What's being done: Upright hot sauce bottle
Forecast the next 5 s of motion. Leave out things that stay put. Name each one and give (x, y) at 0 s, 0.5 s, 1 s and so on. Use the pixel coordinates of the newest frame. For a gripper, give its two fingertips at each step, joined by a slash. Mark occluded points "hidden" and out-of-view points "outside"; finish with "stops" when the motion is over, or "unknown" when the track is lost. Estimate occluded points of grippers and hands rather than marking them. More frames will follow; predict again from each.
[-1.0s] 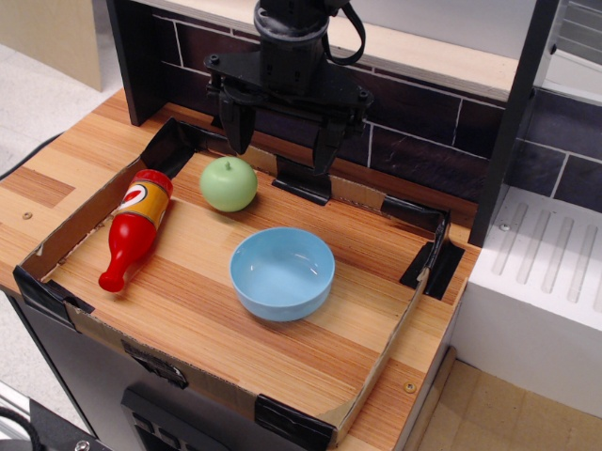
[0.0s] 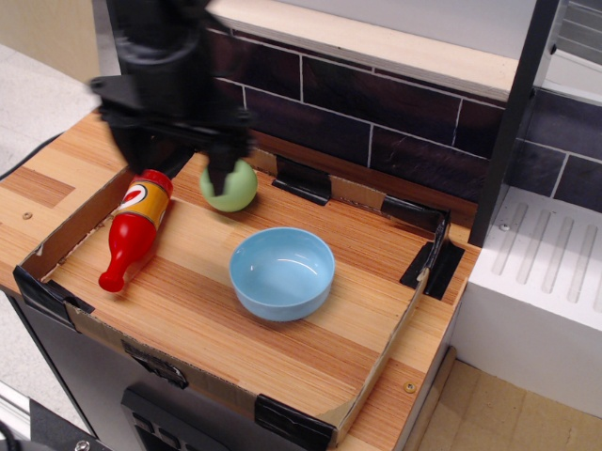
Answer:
red hot sauce bottle: (136, 225) (136, 225) (136, 225) (136, 225) (137, 226) (135, 227) (124, 218) (127, 224) (134, 252) (148, 259) (174, 280)
black robot gripper: (137, 172)/(218, 191) (86, 221)/(166, 237) (63, 262)/(142, 275) (78, 292)/(154, 303) (98, 297)/(156, 308) (102, 305)/(134, 310) (84, 287)/(119, 291) (79, 272)/(117, 275) (90, 264)/(133, 263) (113, 250)/(154, 242) (134, 268)/(175, 256)

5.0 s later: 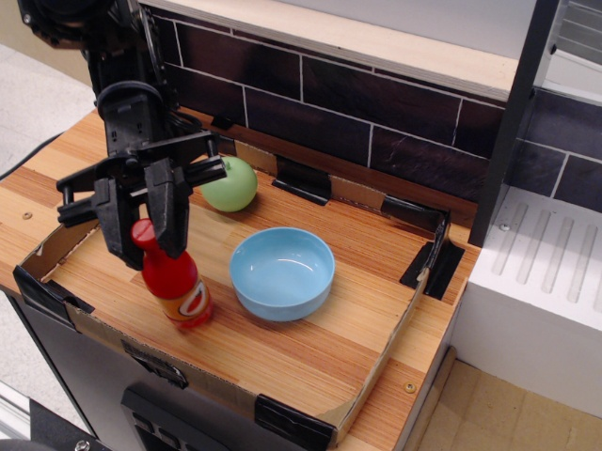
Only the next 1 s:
red hot sauce bottle: (174, 280) (181, 288) (176, 301)
black robot gripper: (134, 268)/(175, 256) (136, 273)/(182, 257) (118, 288)/(197, 261)

